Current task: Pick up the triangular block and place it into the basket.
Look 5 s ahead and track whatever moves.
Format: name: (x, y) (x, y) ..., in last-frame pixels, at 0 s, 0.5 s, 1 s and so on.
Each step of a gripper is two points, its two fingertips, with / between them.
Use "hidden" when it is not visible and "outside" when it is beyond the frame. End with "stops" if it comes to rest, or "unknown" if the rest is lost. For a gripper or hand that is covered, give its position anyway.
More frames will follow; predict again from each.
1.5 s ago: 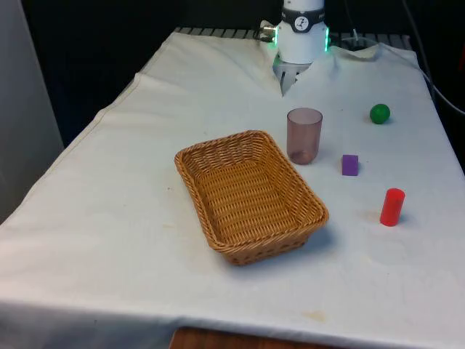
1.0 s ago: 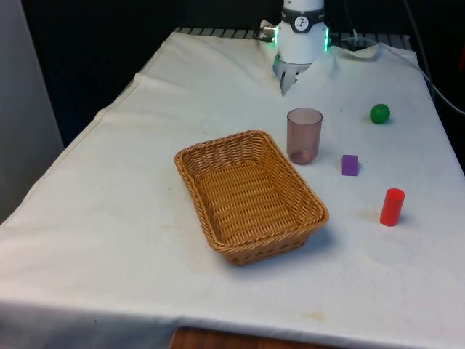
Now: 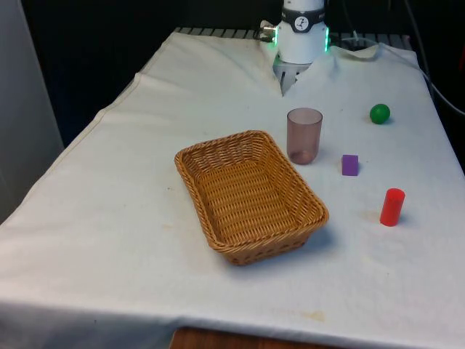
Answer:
black two-finger gripper: (389, 9)/(444, 20) (384, 23)/(438, 35) (380, 38)/(433, 50) (376, 52)/(427, 65) (367, 77)/(418, 90) (358, 102)/(408, 114) (349, 124)/(398, 136) (338, 136)/(387, 146) (339, 144)/(387, 153) (339, 151)/(387, 160) (335, 156)/(383, 166)

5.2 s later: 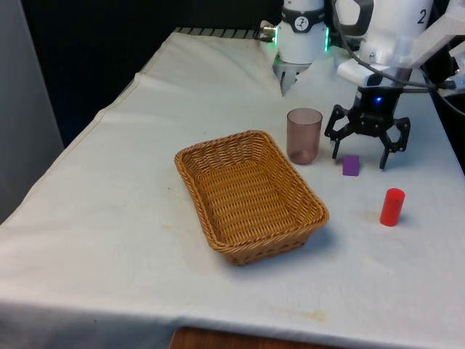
purple triangular block: (351, 165) (351, 165) (351, 165) (357, 167) (359, 162) (360, 140) (350, 127) (325, 124) (298, 130) (265, 155) (245, 178)
black two-finger gripper: (333, 158)/(381, 168) (335, 154)/(383, 164) (336, 151)/(384, 161) (348, 159)/(368, 164) (349, 154)/(369, 158) (350, 133)/(371, 137) (340, 119)/(362, 124) (316, 117)/(338, 122) (288, 122)/(310, 129) (257, 147)/(278, 154) (239, 163)/(264, 172)

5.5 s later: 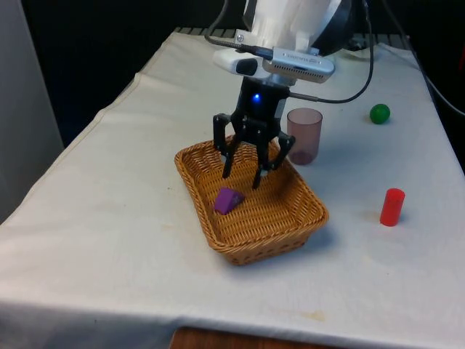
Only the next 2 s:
black two-finger gripper: (225, 177)/(254, 188) (217, 167)/(267, 185) (217, 147)/(268, 164) (217, 127)/(270, 144) (217, 111)/(272, 127)

